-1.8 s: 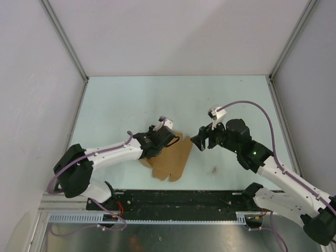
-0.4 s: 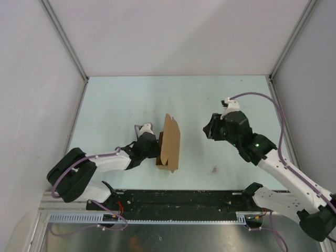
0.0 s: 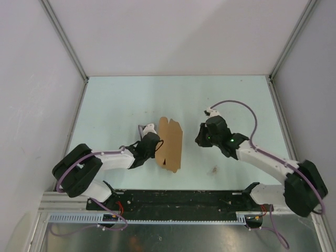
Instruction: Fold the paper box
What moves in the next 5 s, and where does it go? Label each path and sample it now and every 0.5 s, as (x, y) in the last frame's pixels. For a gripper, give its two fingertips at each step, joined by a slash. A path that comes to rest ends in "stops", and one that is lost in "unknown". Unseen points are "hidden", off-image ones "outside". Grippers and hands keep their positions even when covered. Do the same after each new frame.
robot's left gripper: (163, 150)/(164, 150) (164, 149)/(169, 149) (164, 150)/(172, 150) (162, 152)/(174, 151) (159, 148)/(172, 148) (157, 145)/(170, 145) (159, 143)/(173, 143) (161, 144)/(175, 145) (161, 143)/(175, 145) (162, 143)/(176, 145) (159, 138)/(173, 140)
robot's right gripper: (196, 140)/(197, 140) (184, 145)/(185, 145) (182, 145)/(183, 145) (183, 145)/(184, 145) (192, 140)/(197, 140) (194, 146)/(205, 145) (185, 135)/(199, 134) (173, 125)/(187, 125) (169, 125)/(183, 124) (173, 129)/(181, 127) (179, 127)/(179, 127)

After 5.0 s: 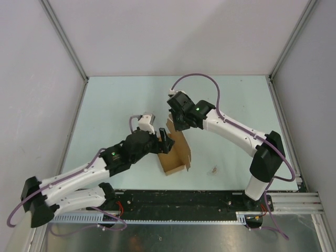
brown cardboard box: (175, 149) (183, 139) (184, 146) (183, 155) (183, 156) stops
small clear plastic bag: (214, 171) (214, 171) (214, 171) (214, 171) (214, 171) (214, 171) (214, 171) (214, 171) (213, 171) (215, 164) (205, 160)
robot's left gripper: (159, 139)/(174, 141) (141, 132)/(153, 133) (135, 136)/(148, 137) (131, 138)/(145, 139) (130, 138)/(143, 139) stops
robot's right gripper: (178, 127)/(178, 127) (181, 120)/(181, 120) (177, 134)/(177, 134) (173, 147)/(170, 133) (183, 110)/(193, 97) (218, 146)/(232, 152) (216, 165)/(225, 172) (216, 164)/(220, 168) (217, 166)/(218, 167) (221, 161)/(221, 161) (209, 153)/(209, 153)

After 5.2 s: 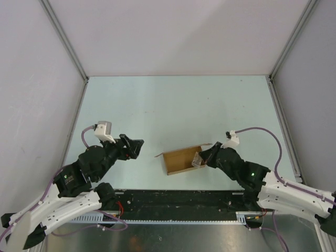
small clear plastic bag: (197, 160) (194, 162) (190, 163) (188, 164) (188, 164) (188, 164) (188, 164) (187, 165) (186, 163) stops
robot's left gripper: (129, 139)/(143, 140) (128, 139)/(143, 140) (130, 140)/(146, 140) (136, 142)/(139, 142) (143, 151)/(143, 151) (146, 155)/(146, 155) (149, 158)/(149, 158) (153, 162)/(153, 162) (156, 162)/(156, 162) (160, 158)/(160, 158) (161, 157)/(161, 157)
robot's right gripper: (200, 153)/(200, 153) (194, 149)/(202, 153) (215, 150)/(220, 154) (231, 128)/(231, 129) (214, 137)/(214, 137) (214, 147)/(214, 147) (212, 147)/(212, 147) (210, 149)/(210, 149) (207, 151)/(207, 151) (204, 152)/(204, 152) (203, 152)/(203, 152)

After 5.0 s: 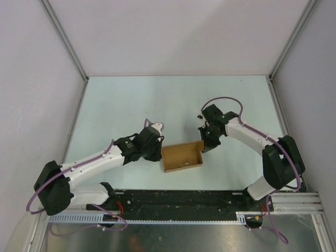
robot's left gripper: (161, 157)/(161, 157) (162, 156)/(162, 156) (161, 159)/(161, 159) (161, 160)/(161, 160) (162, 160)/(162, 160) (163, 160)/(163, 160) (165, 160)/(165, 160) (165, 160)/(165, 160) (164, 164)/(164, 164) (163, 166)/(163, 166) (158, 172)/(159, 172)
robot's right gripper: (203, 152)/(203, 152) (201, 154)/(201, 154) (199, 154)/(199, 154) (198, 155)/(198, 155) (198, 157)/(198, 157) (201, 158)/(201, 158) (201, 156)/(202, 156) (203, 160)/(204, 160) (204, 165)/(204, 165) (203, 166)/(204, 166) (206, 160)/(209, 159)

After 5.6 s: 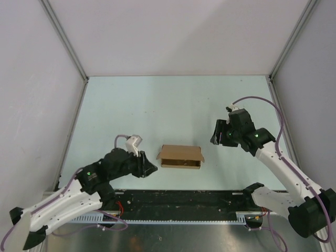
robot's left gripper: (153, 166)/(157, 168) (156, 145)/(167, 147) (158, 153)/(162, 153) (159, 157)/(162, 157) (159, 157)/(162, 157) (159, 157)/(163, 158) (158, 157)/(164, 158) (150, 156)/(161, 158) (148, 162)/(160, 164) (152, 160)/(163, 162) (154, 166)/(166, 169)
robot's right gripper: (211, 140)/(222, 142) (200, 140)/(211, 142) (199, 147)/(206, 148) (197, 154)/(204, 155) (197, 154)/(203, 155) (197, 158)/(203, 158) (196, 157)/(205, 157) (197, 150)/(214, 150) (197, 153)/(213, 153) (195, 160)/(211, 161) (194, 164)/(207, 165)

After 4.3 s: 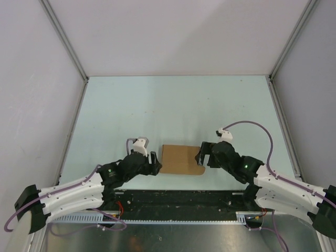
robot's left gripper: (149, 162)/(161, 165) (153, 164)/(165, 167) (155, 166)/(166, 169) (157, 164)/(169, 167) (155, 163)/(169, 167) (156, 163)/(170, 167) (157, 164)/(170, 167) (159, 166)/(170, 168) (161, 166)/(170, 169) stops
robot's right gripper: (196, 157)/(213, 158) (195, 163)/(209, 164) (194, 166)/(206, 166) (192, 166)/(204, 167) (192, 167)/(205, 167) (192, 168)/(204, 169) (191, 168)/(202, 169) stops

